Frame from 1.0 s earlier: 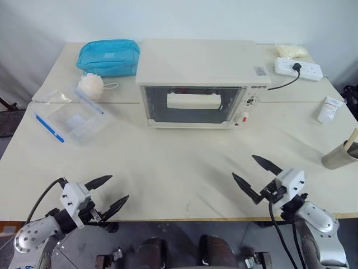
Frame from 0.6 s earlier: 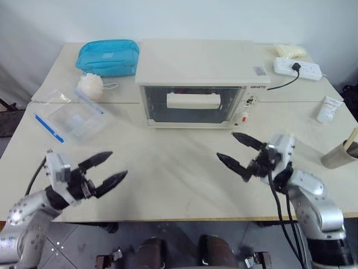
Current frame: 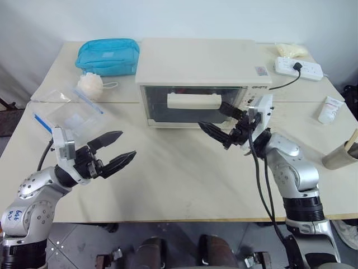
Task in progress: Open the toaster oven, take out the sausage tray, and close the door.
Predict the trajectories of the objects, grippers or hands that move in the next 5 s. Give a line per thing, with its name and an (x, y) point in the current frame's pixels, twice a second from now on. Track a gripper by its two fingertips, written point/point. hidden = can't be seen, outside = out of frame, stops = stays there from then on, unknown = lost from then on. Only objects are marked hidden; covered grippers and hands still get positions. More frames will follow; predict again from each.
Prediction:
glass toaster oven door: (192, 105) (194, 128) (194, 128) (191, 145) (188, 149) (187, 149) (186, 149) (182, 149) (182, 149) (187, 149) (188, 149)
metal baking tray: (189, 94) (189, 94) (189, 94) (189, 94) (186, 94) (185, 94) (184, 95) (179, 95) (179, 108) (190, 134) (190, 136)
red sausage: (183, 89) (183, 89) (183, 89) (184, 89) (181, 89) (179, 89) (178, 89) (173, 90) (178, 104) (188, 129) (188, 131)
left gripper: (123, 132)/(136, 151) (120, 118)/(132, 132) (150, 114)/(152, 117) (160, 138)/(161, 139) (157, 139)/(160, 142) (150, 130)/(156, 136) (142, 121)/(153, 131) (148, 103)/(158, 113) (142, 104)/(152, 113) (135, 115)/(145, 121) (144, 126)/(149, 131)
right gripper: (217, 103)/(198, 123) (216, 138)/(202, 168) (215, 138)/(201, 167) (258, 154)/(241, 178) (245, 130)/(231, 150) (217, 115)/(210, 128) (189, 100)/(189, 106) (179, 99)/(180, 102) (180, 119)/(181, 122) (191, 147)/(192, 151) (191, 150)/(193, 154)

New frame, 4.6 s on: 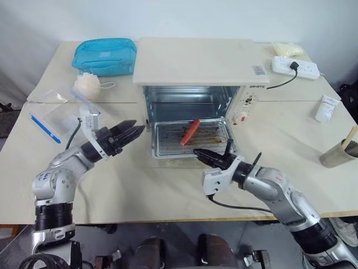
glass toaster oven door: (187, 149) (188, 149) (189, 149) (188, 149) (188, 149) (188, 146) (191, 131) (194, 106) (195, 106) (201, 106) (203, 107)
metal baking tray: (192, 137) (189, 136) (186, 134) (163, 145) (124, 153) (90, 155) (82, 155) (121, 168) (171, 168) (195, 169) (200, 171)
red sausage: (190, 132) (187, 130) (184, 129) (170, 140) (145, 146) (119, 145) (107, 144) (147, 163) (189, 175) (210, 181) (216, 181)
left gripper: (136, 120)/(145, 126) (146, 127)/(150, 132) (155, 134)/(155, 138) (137, 150)/(136, 155) (102, 167)/(102, 172) (74, 178)/(75, 182) (67, 177)/(69, 182) (100, 182)/(100, 187) (144, 172)/(143, 176) (171, 165)/(168, 168) (183, 163)/(180, 166)
right gripper: (194, 150)/(195, 154) (190, 150)/(192, 154) (187, 151)/(190, 155) (203, 144)/(201, 167) (224, 149)/(220, 165) (230, 155)/(230, 157) (227, 135)/(227, 138) (240, 122)/(238, 130) (259, 160)/(252, 184) (268, 169)/(258, 195) (267, 168)/(255, 194)

